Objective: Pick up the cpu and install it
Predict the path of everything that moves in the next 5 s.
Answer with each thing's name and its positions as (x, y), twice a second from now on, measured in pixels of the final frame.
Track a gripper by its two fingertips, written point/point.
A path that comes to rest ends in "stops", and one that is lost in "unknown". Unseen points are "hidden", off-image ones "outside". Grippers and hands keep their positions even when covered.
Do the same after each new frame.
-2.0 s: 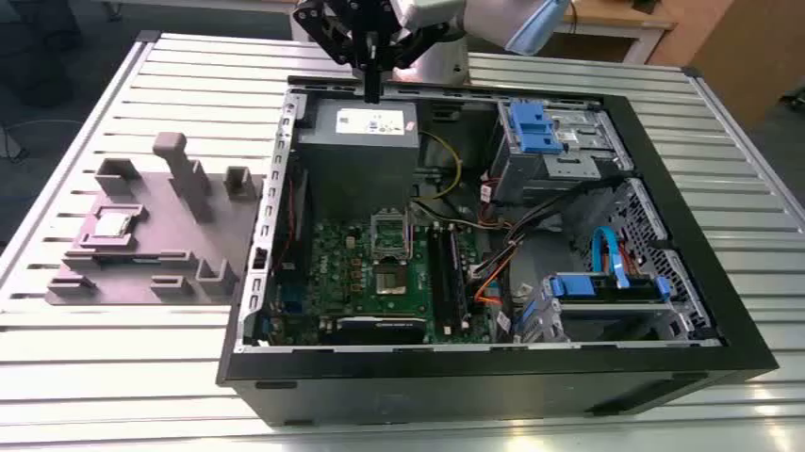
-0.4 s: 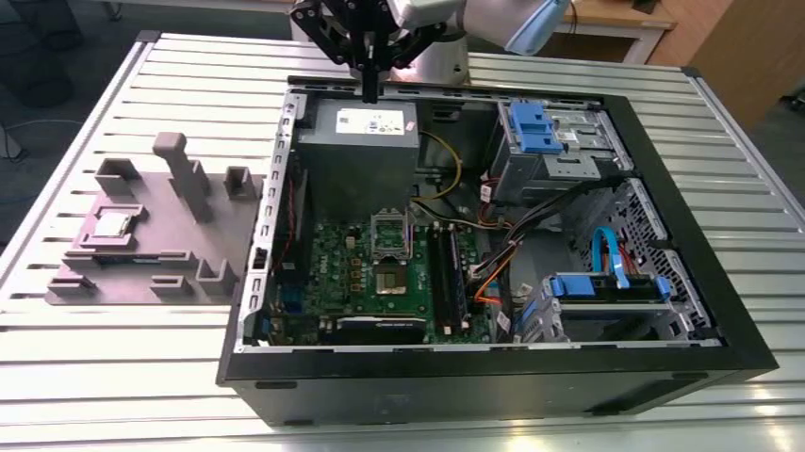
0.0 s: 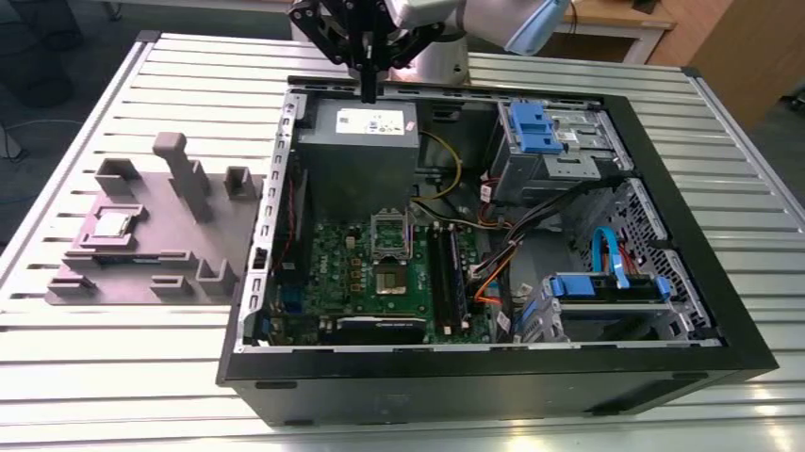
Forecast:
gripper: (371, 101)/(371, 101) (370, 101)/(369, 101) (368, 101)/(367, 101) (367, 101)/(367, 101) (366, 101)/(365, 101) (363, 102)/(362, 102) (362, 102)/(361, 102) (361, 102)/(360, 102) (358, 102)/(357, 102) (352, 102)/(351, 102) (349, 102)/(348, 102)

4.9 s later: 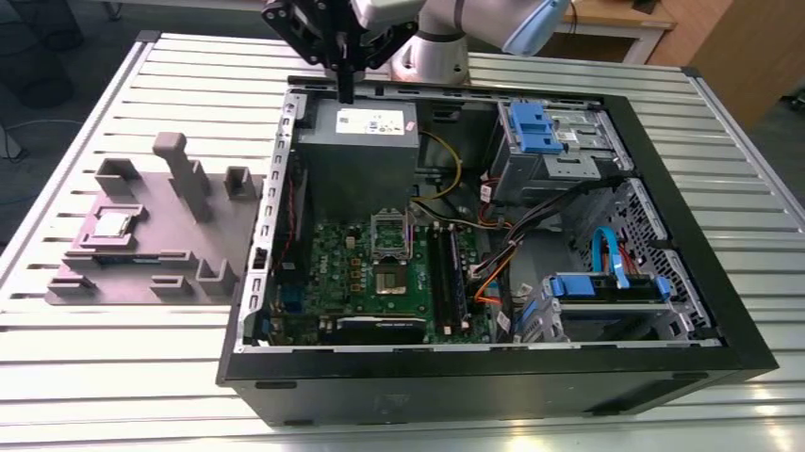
gripper: (350, 102)/(349, 102) (347, 102)/(346, 102) (344, 103)/(344, 103) (343, 103)/(342, 103) (341, 104)/(341, 104) (340, 104)/(339, 104) (338, 104)/(338, 104) (337, 105)/(336, 105) (331, 105)/(331, 105) (325, 105)/(324, 105) (324, 105)/(323, 105)

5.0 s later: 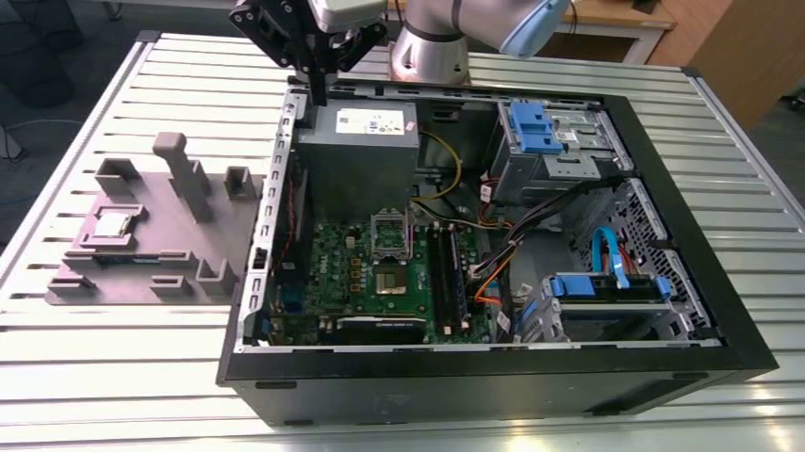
gripper: (324, 105)/(323, 105) (322, 105)/(322, 105) (318, 105)/(317, 105) (315, 105)/(314, 105) (312, 105)/(312, 105) (310, 105)/(310, 105) (309, 105)/(308, 105) stops

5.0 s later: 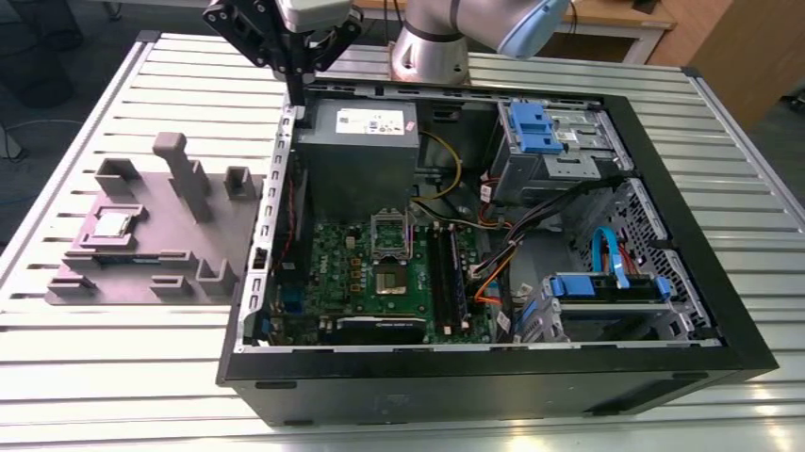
gripper: (303, 105)/(303, 105) (301, 105)/(300, 105) (299, 105)/(298, 105) (297, 105)/(296, 105) (295, 105)/(294, 105) (291, 105)/(291, 105) stops

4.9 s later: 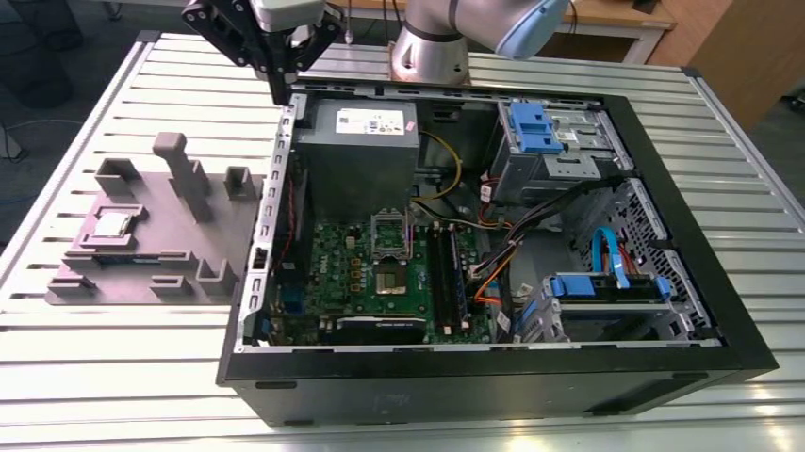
gripper: (287, 105)/(286, 105) (285, 105)/(284, 105) (283, 105)/(282, 105) (281, 105)/(281, 105) (279, 105)/(279, 105) (278, 105)/(277, 105) (276, 105)/(275, 105) (274, 105)/(273, 105) stops

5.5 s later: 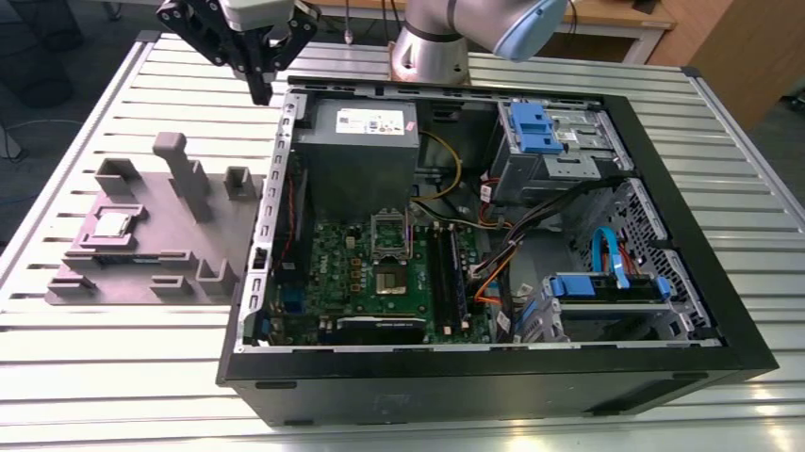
gripper: (267, 105)/(267, 105) (265, 105)/(265, 105) (263, 105)/(263, 105) (261, 105)/(260, 105) (259, 105)/(258, 105) (256, 105)/(255, 105) (253, 105)/(253, 105) (250, 105)/(250, 105) (247, 105)/(247, 105) stops

